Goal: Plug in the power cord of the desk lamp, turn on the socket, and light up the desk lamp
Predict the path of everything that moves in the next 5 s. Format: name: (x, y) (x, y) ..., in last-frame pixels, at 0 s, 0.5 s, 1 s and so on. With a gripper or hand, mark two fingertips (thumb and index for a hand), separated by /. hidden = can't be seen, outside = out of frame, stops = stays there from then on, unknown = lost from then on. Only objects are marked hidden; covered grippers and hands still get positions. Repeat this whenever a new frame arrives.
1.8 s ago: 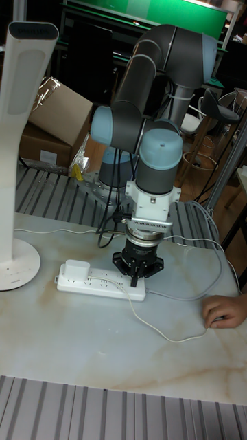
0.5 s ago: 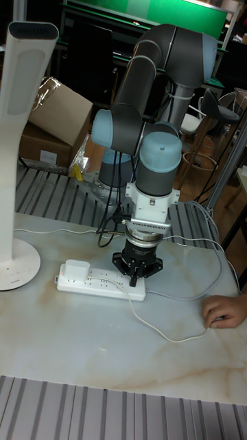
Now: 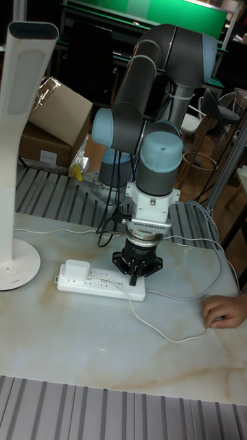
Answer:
white power strip: (101, 283) (101, 283) (101, 283) (101, 283) (101, 283) (103, 283) (105, 284) (107, 285) (110, 285) stops
white lamp plug adapter: (77, 270) (77, 270) (77, 270) (77, 270) (77, 270) (78, 270) (81, 271) (83, 271) (86, 271) stops
black robot gripper: (131, 285)/(134, 285) (128, 282)/(131, 282) (126, 278)/(128, 279) (101, 272)/(104, 273) (71, 266)/(73, 266) (47, 263)/(49, 264) (28, 264)/(29, 265) (8, 265)/(8, 266) (0, 267)/(0, 268) (0, 268)/(0, 270) (0, 269)/(0, 271)
human hand: (211, 326)/(206, 327) (211, 326)/(206, 327) (211, 326)/(206, 327) (214, 326)/(210, 327) (218, 327)/(214, 328) (213, 322)/(208, 322) (203, 314)/(197, 312) (192, 306)/(186, 302) (189, 303)/(182, 299) stops

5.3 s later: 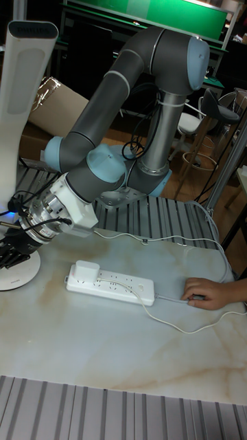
black robot gripper: (0, 269)/(0, 271) (0, 271)/(0, 273) (0, 272)/(0, 274) (0, 273)/(0, 275) (0, 273)/(0, 275) (0, 273)/(0, 275) (0, 273)/(0, 275) (0, 273)/(0, 275) (3, 273)/(4, 274) (7, 273)/(9, 274) (12, 271)/(15, 272)

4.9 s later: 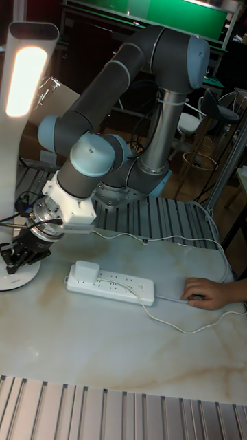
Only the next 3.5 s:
black robot gripper: (10, 273)/(12, 274) (21, 265)/(24, 266) (33, 258)/(36, 259) (45, 251)/(47, 252) (91, 240)/(94, 241) (130, 234)/(133, 235) (137, 248)/(140, 248) (143, 258)/(146, 259)
human hand: (189, 303)/(182, 299) (189, 303)/(182, 299) (189, 303)/(182, 299) (189, 303)/(182, 299) (189, 303)/(182, 299) (195, 308)/(188, 303) (224, 333)/(217, 324) (246, 353)/(240, 340)

